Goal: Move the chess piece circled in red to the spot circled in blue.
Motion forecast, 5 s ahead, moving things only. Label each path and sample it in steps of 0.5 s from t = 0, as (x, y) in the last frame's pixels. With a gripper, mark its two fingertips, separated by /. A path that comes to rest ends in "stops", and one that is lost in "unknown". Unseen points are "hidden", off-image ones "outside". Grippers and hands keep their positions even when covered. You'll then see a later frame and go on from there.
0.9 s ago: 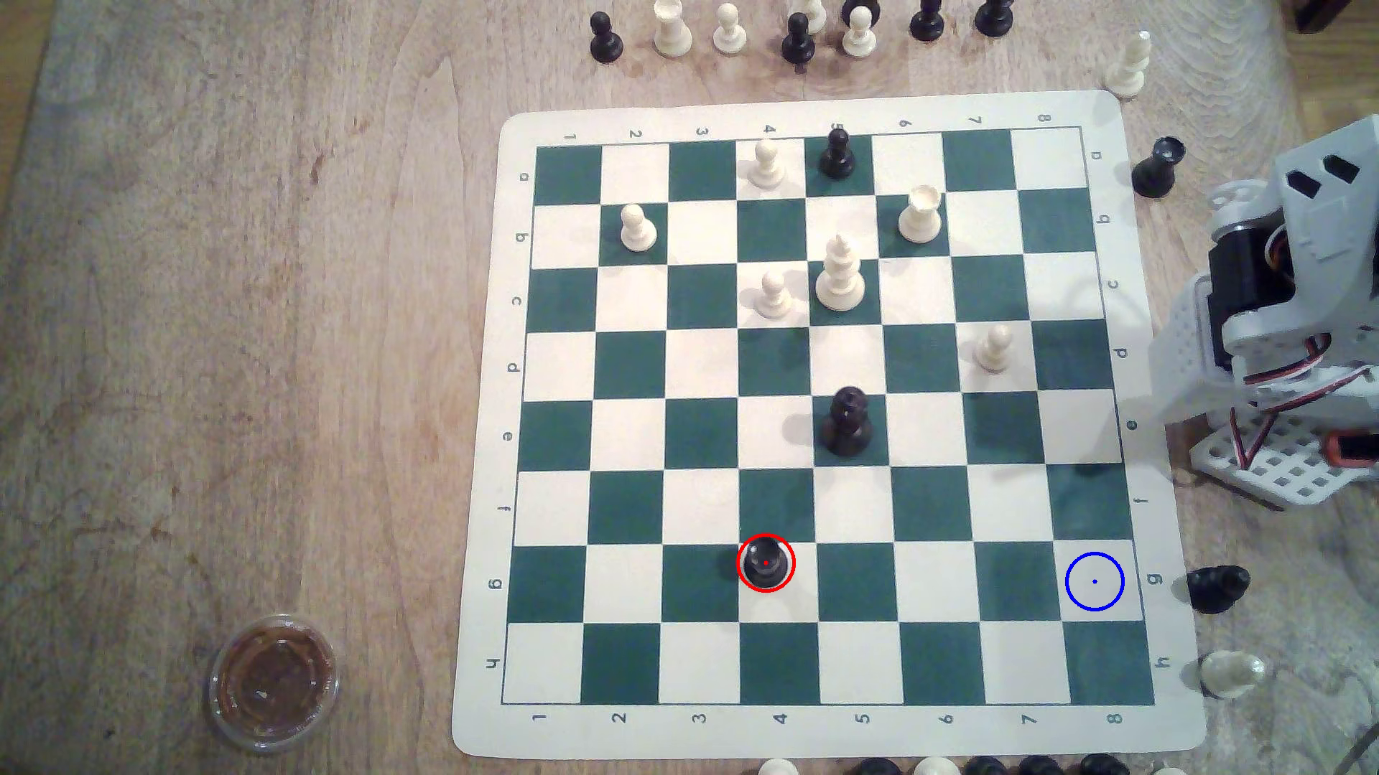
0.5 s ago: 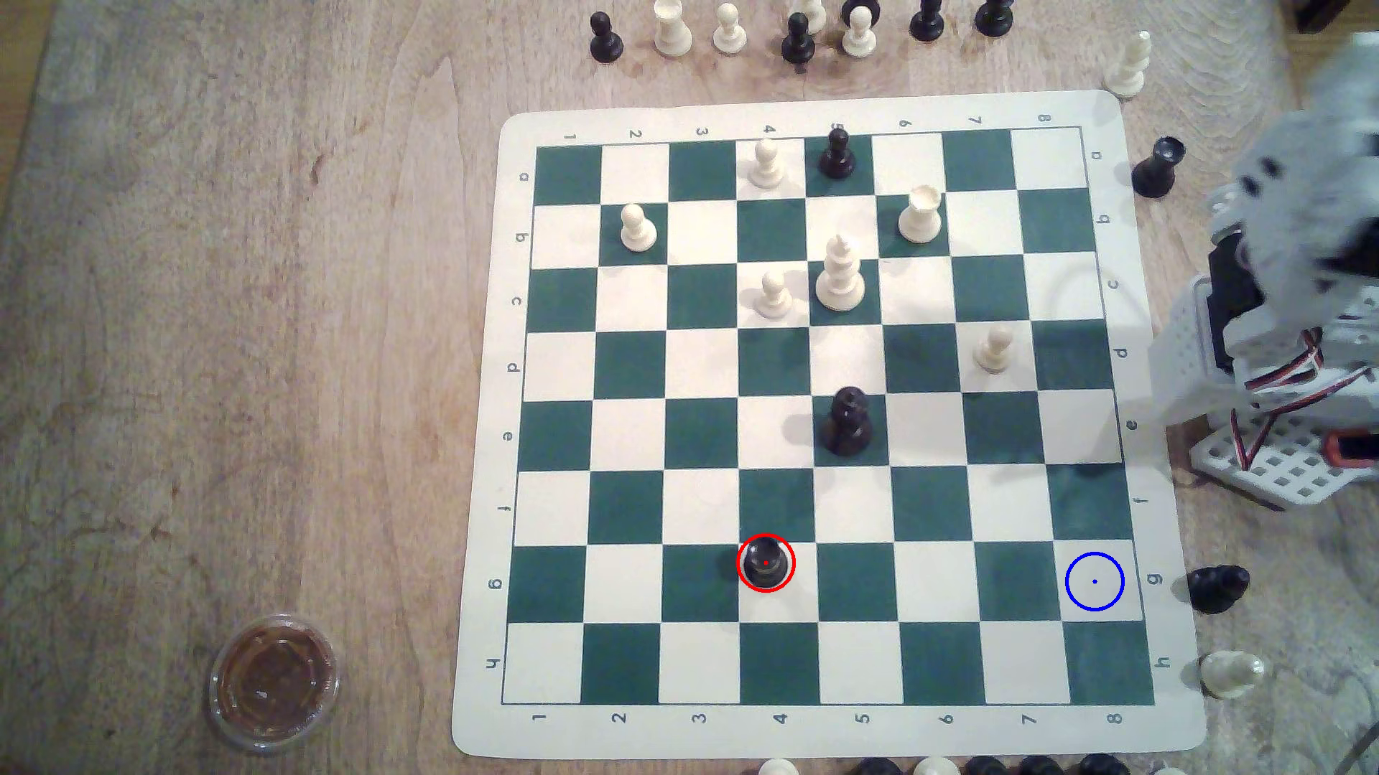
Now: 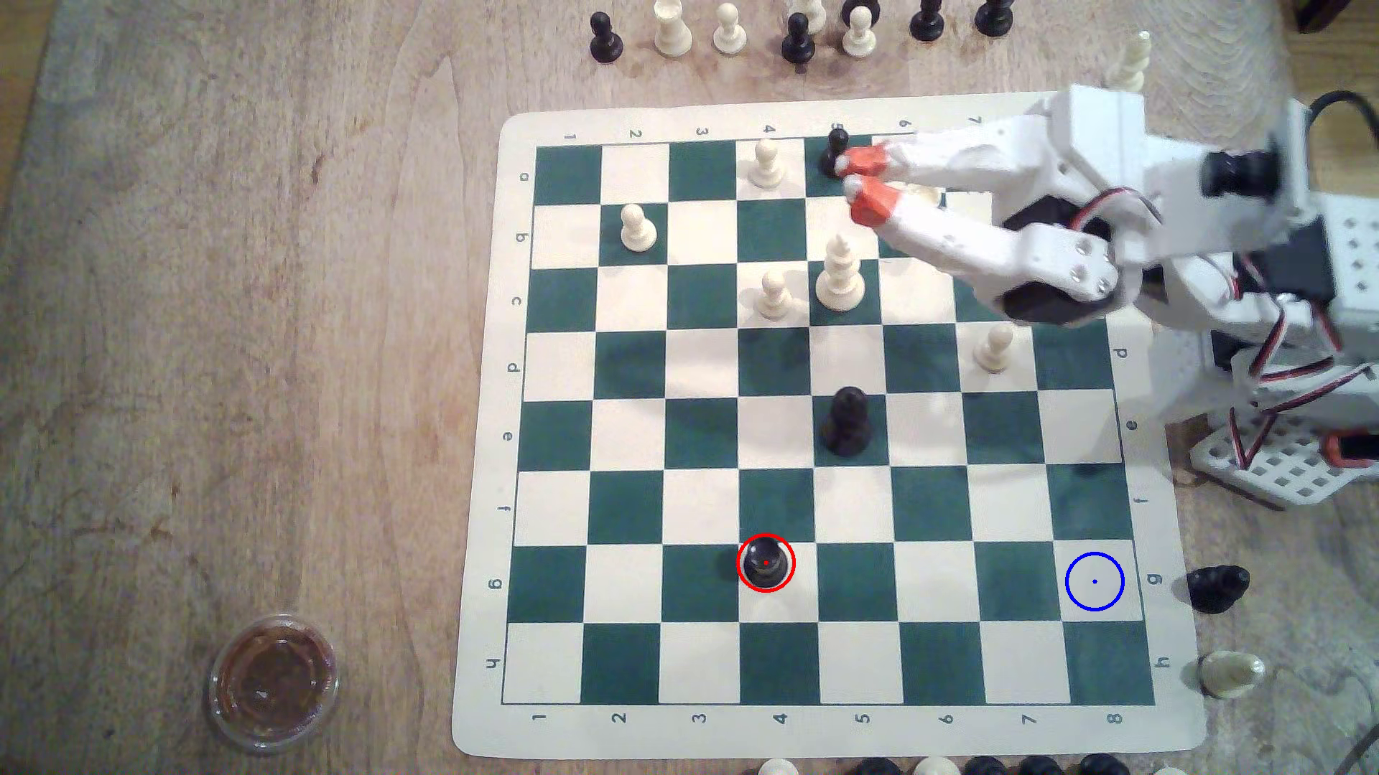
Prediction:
black rook: (765, 562) (765, 562) (765, 562) (765, 562) (765, 562) (765, 562) (765, 562) (765, 562) (765, 562) (752, 564) (929, 564)
gripper: (845, 213)/(846, 212) (849, 357)/(849, 356) (838, 468)/(831, 449) (777, 539)/(770, 506) (775, 535)/(769, 489) (773, 546)/(768, 500) (762, 574)/(755, 533) (765, 574)/(760, 535) (773, 578)/(768, 552) (763, 582)/(759, 563) (946, 579)/(937, 559)

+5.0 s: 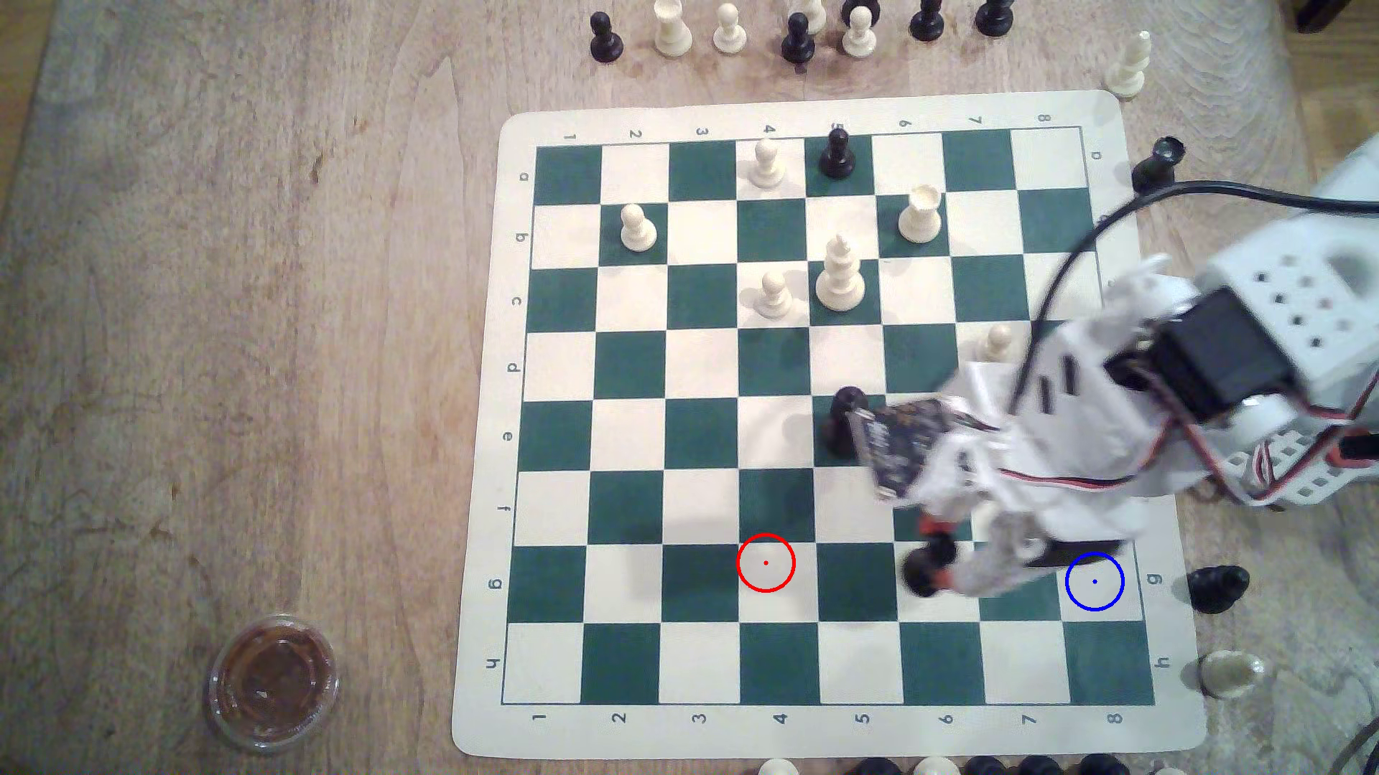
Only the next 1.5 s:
black rook: (929, 564) (1031, 571) hidden hidden
gripper: (946, 579)/(937, 559) (1068, 589)/(1054, 572) (1111, 586)/(1096, 571) (1136, 580)/(1120, 566)

